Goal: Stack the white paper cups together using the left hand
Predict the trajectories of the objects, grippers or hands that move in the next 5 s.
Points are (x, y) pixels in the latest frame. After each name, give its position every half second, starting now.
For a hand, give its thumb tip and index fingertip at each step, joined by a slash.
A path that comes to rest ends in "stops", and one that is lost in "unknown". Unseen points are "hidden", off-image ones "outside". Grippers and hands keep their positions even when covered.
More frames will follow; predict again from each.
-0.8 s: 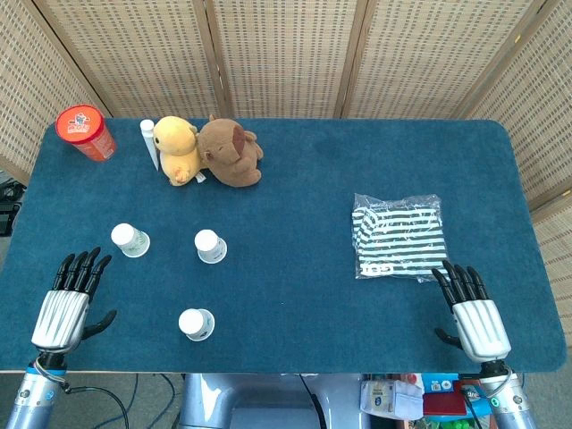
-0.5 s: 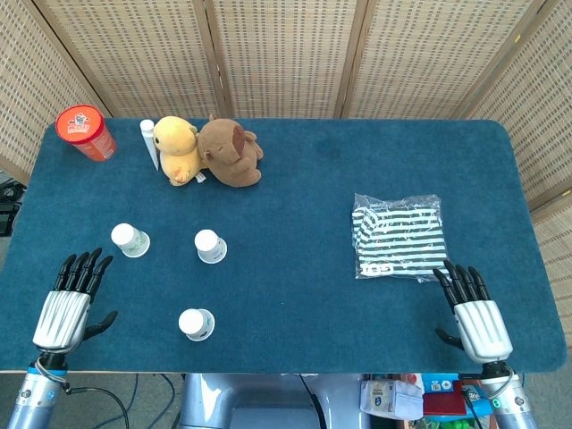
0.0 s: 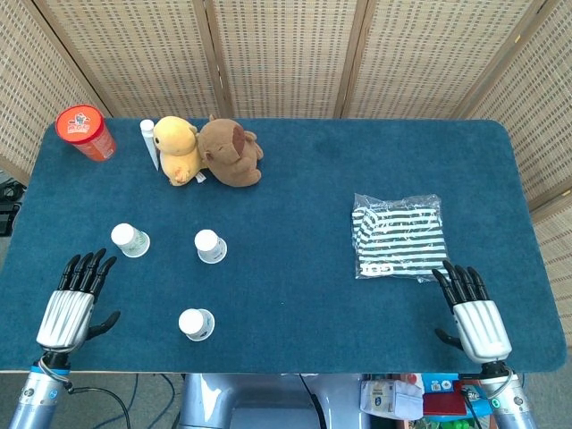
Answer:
white paper cup: (197, 324) (197, 324) (197, 324) (197, 324) (197, 324) (197, 324) (197, 310) (199, 265) (207, 241) stops
left robot hand: (119, 312)/(115, 257) (124, 315)/(122, 259) (153, 329)/(160, 285) (172, 337)/(185, 293) (184, 339)/(199, 295) (189, 338)/(202, 302) (190, 324)/(201, 295) (192, 281)/(201, 251) (202, 255)/(211, 226) (202, 253)/(214, 212) (180, 248)/(194, 193)
right robot hand: (435, 330)/(433, 269) (436, 330)/(434, 269) (438, 328)/(437, 268) (440, 327)/(441, 266) (443, 325)/(446, 264) (445, 324)/(449, 263) (445, 324)/(450, 263) (444, 325)/(448, 264) (446, 323)/(452, 262) stops

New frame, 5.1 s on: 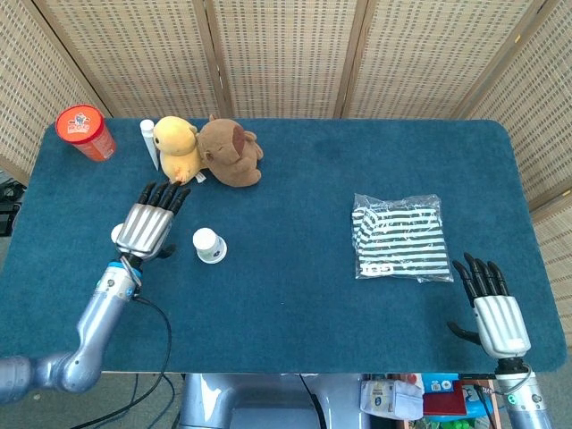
white paper cup: (130, 240) (130, 240) (130, 240) (130, 240) (131, 242) (147, 236) (177, 232) (194, 234) (199, 237) (207, 242) (207, 242)
left robot hand: (174, 247)/(189, 189) (122, 253)/(131, 203) (97, 258)/(103, 214) (111, 257)/(117, 218) (119, 254)/(124, 222) (135, 246)/(139, 217) (164, 242)/(170, 212) (181, 246)/(188, 215) (186, 248)/(194, 218) (188, 250)/(201, 193) (163, 280)/(170, 222)
right robot hand: (447, 323)/(453, 261) (443, 324)/(447, 264) (441, 325)/(444, 265) (442, 325)/(444, 265) (442, 325)/(445, 264) (441, 326)/(443, 265) (442, 326)/(445, 265) (443, 325)/(447, 264) (443, 325)/(447, 264) (443, 325)/(447, 264) (439, 326)/(441, 266)

